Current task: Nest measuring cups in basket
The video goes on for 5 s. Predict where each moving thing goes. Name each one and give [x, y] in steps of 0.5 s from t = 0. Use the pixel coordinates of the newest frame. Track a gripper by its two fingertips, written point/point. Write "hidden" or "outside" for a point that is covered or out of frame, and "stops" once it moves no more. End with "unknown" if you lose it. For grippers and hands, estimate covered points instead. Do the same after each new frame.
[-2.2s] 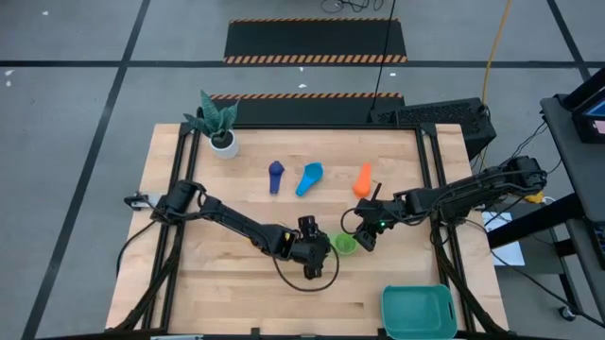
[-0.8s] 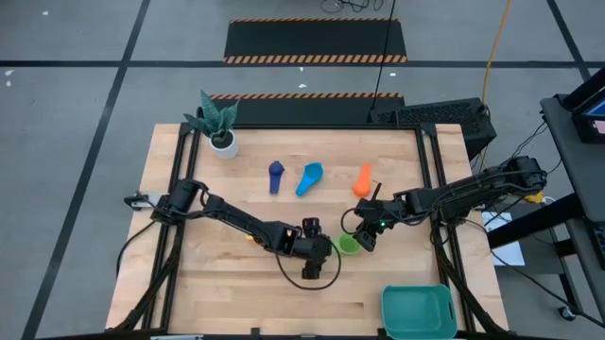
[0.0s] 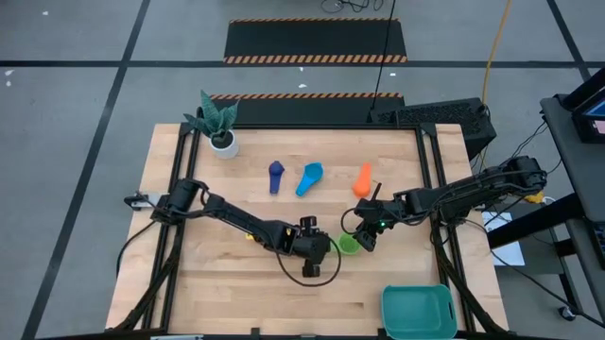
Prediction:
green measuring cup: [342, 244] [342, 244] [341, 244] [339, 244] [334, 245] [322, 246] [307, 244] [287, 235] [280, 235] [273, 234] [271, 234]
robot's left gripper: [324, 239]/[325, 252] [325, 239]/[326, 251] [326, 240]/[326, 249] [324, 241]/[324, 249] [320, 241]/[319, 249] [309, 244]/[308, 252] [287, 236]/[287, 245] [263, 230]/[264, 239] [255, 227]/[256, 236] stops

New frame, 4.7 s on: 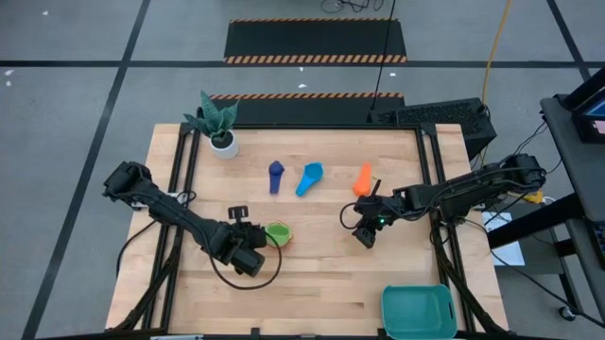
robot's left gripper: [253, 230]/[254, 236] [253, 230]/[254, 235] [253, 228]/[254, 237] [251, 225]/[254, 241] [255, 229]/[259, 245] [256, 226]/[259, 242] [262, 219]/[266, 235] [291, 191]/[299, 206] [298, 182]/[306, 195] stops
robot's right gripper: [353, 233]/[356, 226] [353, 233]/[356, 227] [353, 233]/[356, 227] [353, 233]/[356, 227] [353, 233]/[356, 227] [353, 233]/[356, 227] [352, 233]/[355, 226] [348, 228]/[351, 221] [348, 217]/[351, 209] stops

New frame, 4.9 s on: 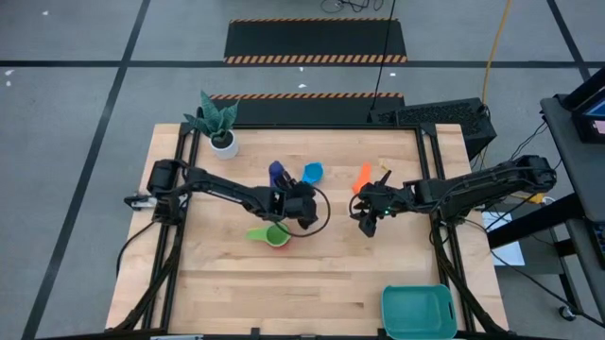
light blue measuring cup: [310, 177] [310, 177] [310, 176] [310, 176] [310, 176] [317, 175] [326, 178] [324, 180] [325, 181] [326, 182] [327, 188]
robot's left gripper: [303, 185]/[311, 197] [298, 178]/[309, 192] [295, 176]/[310, 193] [296, 180]/[310, 196] [303, 182]/[316, 198] [307, 187]/[313, 196] [309, 188]/[313, 194] [307, 188]/[310, 195] [308, 190]/[311, 196] [311, 196]/[312, 199] [312, 200]/[312, 200]
robot's right gripper: [351, 216]/[354, 208] [351, 216]/[354, 208] [351, 216]/[354, 208] [351, 216]/[354, 208] [351, 216]/[354, 208] [351, 216]/[354, 208] [351, 216]/[354, 208] [351, 216]/[354, 208] [351, 214]/[354, 206] [345, 198]/[350, 190] [340, 197]/[344, 189]

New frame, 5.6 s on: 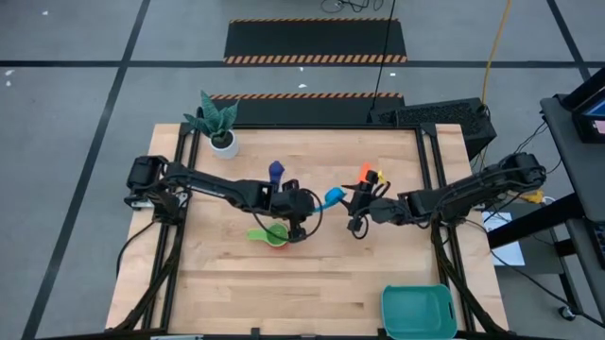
light blue measuring cup: [330, 199] [331, 200] [332, 213] [334, 226] [336, 239] [336, 240] [337, 241] [337, 241] [332, 242] [322, 245] [308, 250]
robot's left gripper: [311, 212]/[311, 212] [313, 213]/[313, 214] [300, 211]/[301, 219] [305, 246]/[303, 257] [312, 238]/[307, 251] [324, 248]/[318, 252] [323, 244]/[320, 245] [324, 244]/[322, 244] [323, 243]/[323, 243] [323, 244]/[323, 244] [294, 257]/[294, 257]
robot's right gripper: [338, 197]/[342, 186] [340, 192]/[340, 191] [340, 203]/[340, 202] [340, 222]/[340, 221] [340, 230]/[340, 230] [342, 232]/[342, 232] [342, 233]/[343, 233] [342, 233]/[343, 232] [342, 232]/[342, 231] [340, 234]/[342, 228] [343, 224]/[344, 214]

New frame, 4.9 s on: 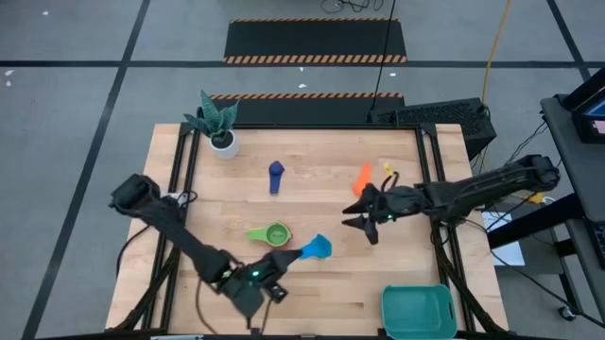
light blue measuring cup: [314, 248] [283, 258] [275, 237] [280, 249] [291, 285] [279, 263] [272, 241] [273, 232] stops
robot's left gripper: [303, 252]/[303, 252] [266, 262]/[266, 262] [257, 237]/[257, 237] [253, 244]/[253, 244] [275, 290]/[275, 290] [258, 262]/[258, 262] [251, 238]/[251, 238] [257, 232]/[257, 232] [257, 225]/[258, 232] [256, 228]/[257, 237] [251, 228]/[251, 239]

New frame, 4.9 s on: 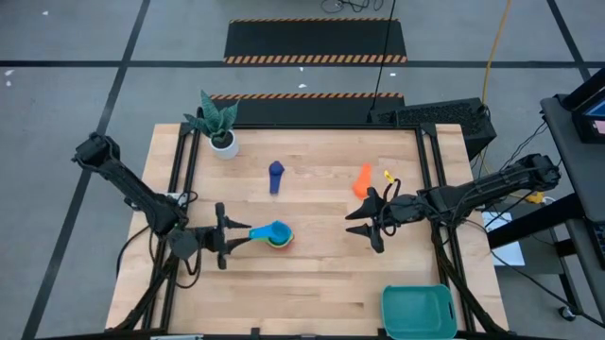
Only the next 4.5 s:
robot's left gripper: [252, 227]/[252, 238] [250, 227]/[250, 238] [256, 233]/[259, 254] [259, 229]/[264, 253] [259, 226]/[263, 249] [261, 228]/[264, 251] [261, 234]/[263, 248] [262, 236]/[262, 245] [262, 235]/[263, 246] [260, 225]/[263, 246]

